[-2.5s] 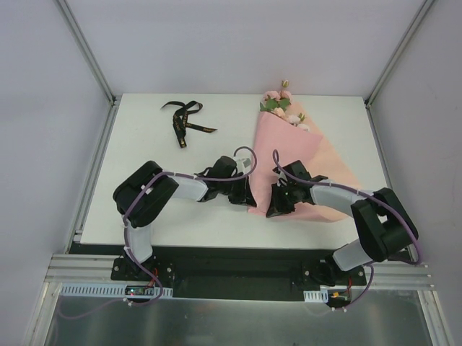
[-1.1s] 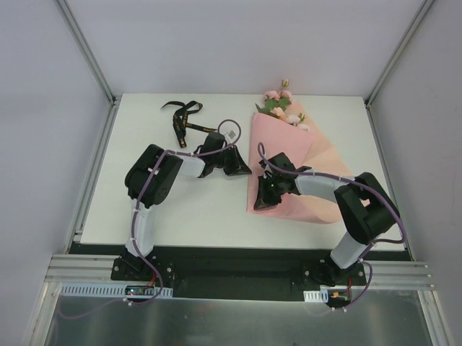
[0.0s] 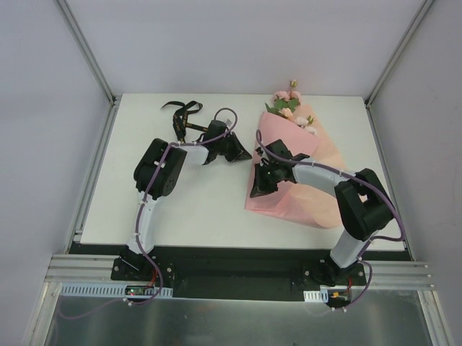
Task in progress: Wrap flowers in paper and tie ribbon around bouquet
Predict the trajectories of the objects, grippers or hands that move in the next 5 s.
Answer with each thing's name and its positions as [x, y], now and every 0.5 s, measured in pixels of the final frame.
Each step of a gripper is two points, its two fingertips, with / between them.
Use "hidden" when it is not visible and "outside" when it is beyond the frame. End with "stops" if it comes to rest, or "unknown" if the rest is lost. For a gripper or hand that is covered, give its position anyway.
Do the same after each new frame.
flower bouquet in pink paper: [300, 168] [300, 167] [302, 166] [302, 166] [302, 166] [302, 166] [302, 166] [302, 166] [300, 162] [294, 150] [289, 146]
robot's left gripper: [251, 157]/[251, 157] [259, 155]/[259, 154] [263, 147]/[263, 147] [264, 131]/[264, 131] [249, 126]/[251, 124] [269, 161]/[272, 161] [283, 200]/[284, 200] [283, 205]/[283, 205] stops
robot's right gripper: [251, 196]/[251, 196] [258, 204]/[258, 204] [260, 204]/[260, 204] [262, 205]/[262, 205] [266, 205]/[266, 205] [288, 204]/[296, 207] [301, 211]/[314, 224] [313, 213]/[321, 231] [321, 217]/[321, 217] [304, 197]/[304, 197] [282, 193]/[282, 193]

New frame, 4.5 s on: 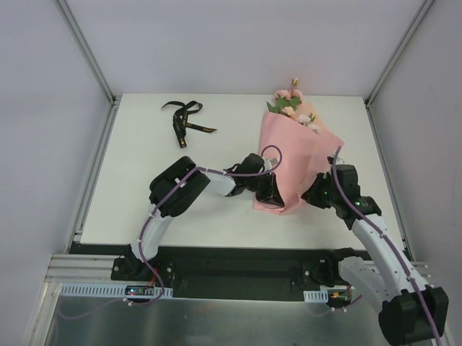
robot's left gripper: [284, 204]/[284, 204] [284, 204]/[285, 204] [275, 205]/[276, 204] [265, 202]/[265, 202] [265, 204]/[265, 204] [250, 198]/[255, 197] [252, 162]/[266, 160] [259, 162]/[263, 161] [262, 171]/[262, 171] [263, 174]/[263, 173] [256, 172]/[257, 171]
robot's right gripper: [302, 196]/[302, 196] [282, 193]/[282, 193] [280, 191]/[280, 191] [271, 183]/[271, 183] [265, 186]/[265, 186] [265, 182]/[265, 182] [261, 180]/[261, 180] [259, 181]/[262, 181] [266, 193]/[273, 195] [272, 205]/[273, 205] [271, 205]/[271, 205]

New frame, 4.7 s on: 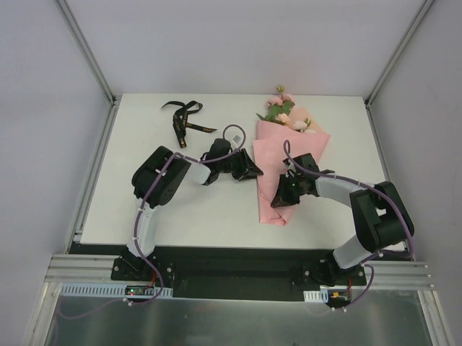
robot's left gripper: [259, 175]/[263, 173] [268, 179]/[268, 179] [267, 192]/[267, 192] [266, 192]/[266, 192] [265, 193]/[265, 193] [265, 193]/[265, 193] [264, 194]/[264, 194] [262, 195]/[262, 195] stops
robot's right gripper: [272, 205]/[272, 205] [271, 205]/[271, 205] [275, 209]/[275, 209] [284, 212]/[284, 212] [293, 213]/[293, 213] [294, 197]/[294, 197] [299, 196]/[299, 196] [305, 184]/[305, 184] [313, 171]/[313, 171] [315, 159]/[315, 159] [318, 146]/[319, 146]

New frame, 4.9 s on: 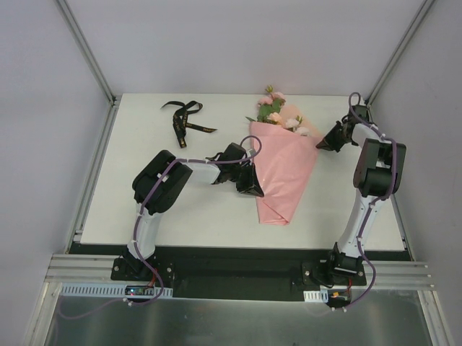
flower bouquet in pink paper: [283, 155] [283, 155] [283, 155] [283, 155] [283, 155] [283, 155] [280, 156] [277, 157] [281, 157] [303, 148] [320, 142]
robot's left gripper: [261, 196]/[261, 196] [261, 196]/[261, 196] [261, 196]/[261, 196] [262, 196]/[262, 196] [261, 197]/[261, 197] [262, 197]/[262, 197] [253, 196]/[263, 195] [241, 190]/[258, 189] [254, 176]/[260, 174] [296, 178]/[298, 176] [308, 173]/[316, 161]
robot's right gripper: [318, 146]/[318, 147] [325, 135]/[325, 136] [310, 158]/[312, 159] [282, 215]/[282, 215] [285, 218]/[285, 218] [306, 217]/[306, 217] [292, 193]/[292, 193] [286, 189]/[286, 189] [299, 185]/[299, 185] [319, 186]/[320, 186] [325, 189]/[328, 190]

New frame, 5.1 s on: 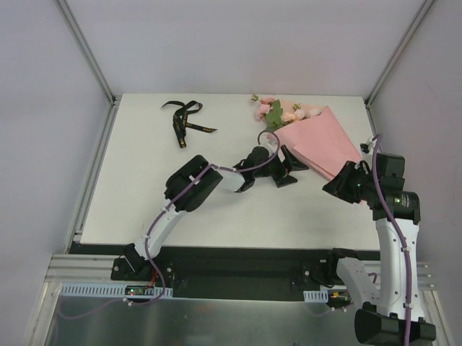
black ribbon with gold lettering: [186, 121] [186, 121] [189, 128] [200, 157] [211, 186] [216, 202] [219, 199] [242, 193] [261, 178] [262, 171] [261, 174]
robot's left gripper: [297, 178]/[307, 167] [200, 157]/[218, 150] [182, 141]/[188, 137] [229, 211]/[237, 210] [187, 187]/[202, 175] [187, 199]/[201, 187] [183, 198]/[195, 185] [196, 198]/[209, 189] [215, 196]/[227, 191] [186, 179]/[198, 173] [210, 192]/[222, 185]
robot's right gripper: [324, 188]/[328, 189] [302, 182]/[312, 185] [299, 184]/[310, 186] [287, 183]/[298, 186] [252, 186]/[266, 185] [224, 193]/[234, 186] [225, 185]/[225, 185] [266, 148]/[266, 148] [291, 120]/[291, 120] [219, 89]/[219, 89] [319, 136]/[319, 136]

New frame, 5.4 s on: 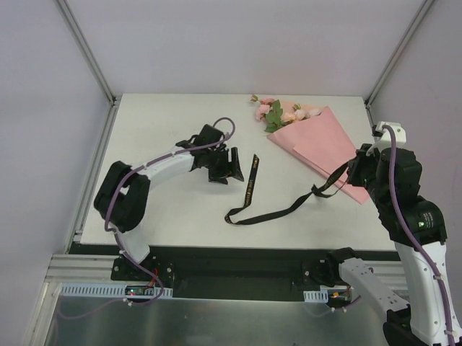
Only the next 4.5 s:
black ribbon with gold lettering: [285, 197] [292, 199] [291, 200] [293, 191] [286, 185] [246, 190] [244, 191] stops
robot's left gripper: [230, 181]/[244, 179] [237, 196]/[255, 200] [235, 198]/[235, 198] [158, 169]/[158, 169] [154, 169]/[154, 169] [126, 169]/[126, 169] [130, 175]/[140, 160] [236, 151]/[252, 139] [299, 162]/[311, 151] [307, 169]/[319, 156]
robot's right gripper: [351, 161]/[351, 161] [352, 163]/[352, 163] [356, 172]/[356, 172] [362, 185]/[362, 185] [392, 178]/[392, 178] [315, 186]/[315, 186] [313, 185]/[326, 186] [325, 198]/[332, 203] [345, 212]/[347, 217] [364, 203]/[366, 209]

